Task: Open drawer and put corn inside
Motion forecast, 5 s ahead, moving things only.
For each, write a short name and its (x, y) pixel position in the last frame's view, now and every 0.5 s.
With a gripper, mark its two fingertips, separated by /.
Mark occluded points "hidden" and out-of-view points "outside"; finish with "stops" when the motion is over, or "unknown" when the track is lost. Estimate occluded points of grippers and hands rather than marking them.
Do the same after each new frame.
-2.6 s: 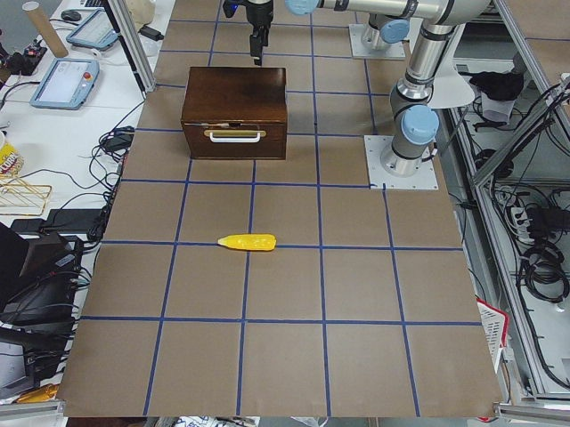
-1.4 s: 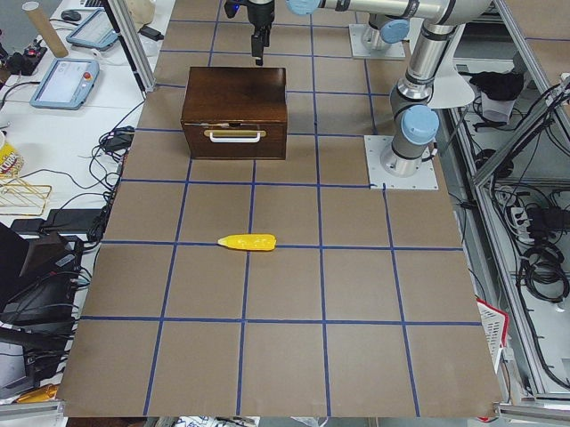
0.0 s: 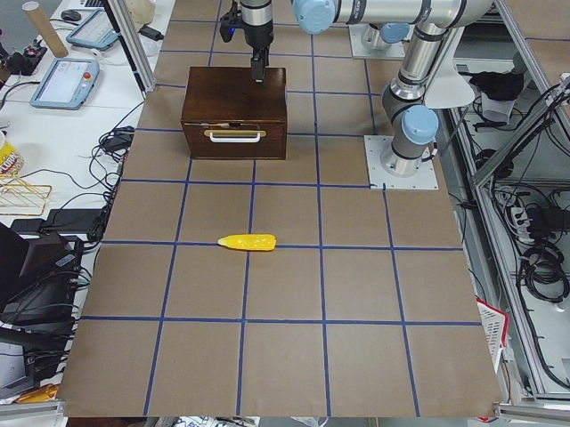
robot's left gripper: (261, 92)/(265, 72) (253, 132)/(255, 109) (241, 153)/(244, 130) (237, 159)/(241, 135) (237, 162)/(241, 139) (236, 162)/(239, 137) (234, 161)/(234, 137) (233, 162)/(234, 138) stops

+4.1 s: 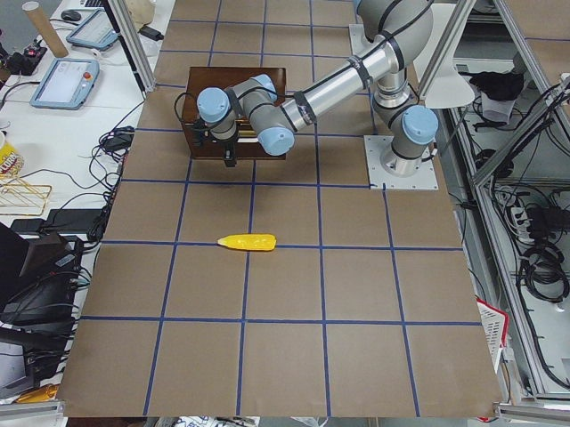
wooden drawer with white handle: (234, 133) (234, 133) (234, 135) (234, 137) (234, 139) (234, 143) (234, 147) stops
robot's left gripper: (234, 163)/(234, 139) (234, 164)/(234, 141) (233, 166)/(234, 143) (233, 172)/(233, 148) (233, 177)/(233, 153) (234, 185)/(234, 160) (235, 190)/(235, 165) (235, 193)/(235, 168) (235, 195)/(234, 170) (233, 196)/(232, 170) (240, 221)/(239, 196)

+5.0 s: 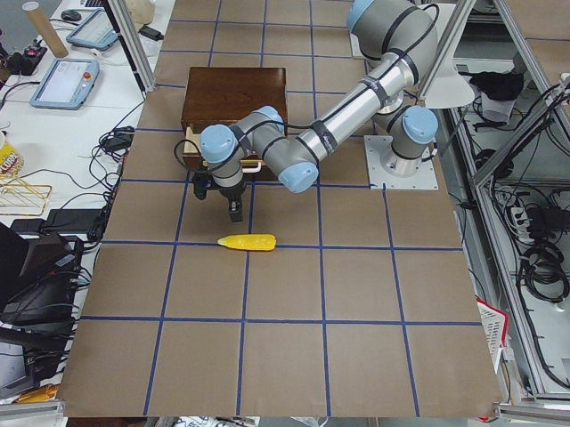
yellow corn cob: (248, 242) (248, 242) (248, 242) (248, 242) (245, 241) (243, 240) (233, 218) (223, 181) (213, 144) (214, 138) (220, 142)
robot's left gripper: (239, 219)/(239, 193) (246, 242)/(246, 216) (251, 252)/(253, 227) (254, 251)/(256, 228) (252, 248)/(254, 237) (249, 247)/(251, 236) (239, 228)/(240, 221) (224, 182)/(226, 176) (218, 144)/(219, 139) (220, 136)/(221, 130) (225, 139)/(225, 133)

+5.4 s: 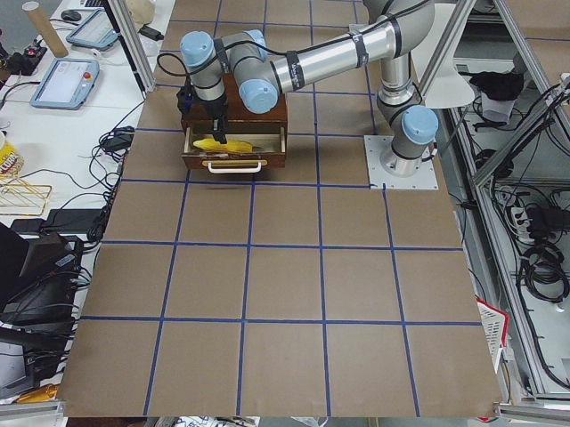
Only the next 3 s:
robot's left gripper: (224, 143)/(226, 128) (224, 140)/(226, 124) (225, 118)/(226, 101) (241, 75)/(244, 57) (259, 60)/(264, 43) stops

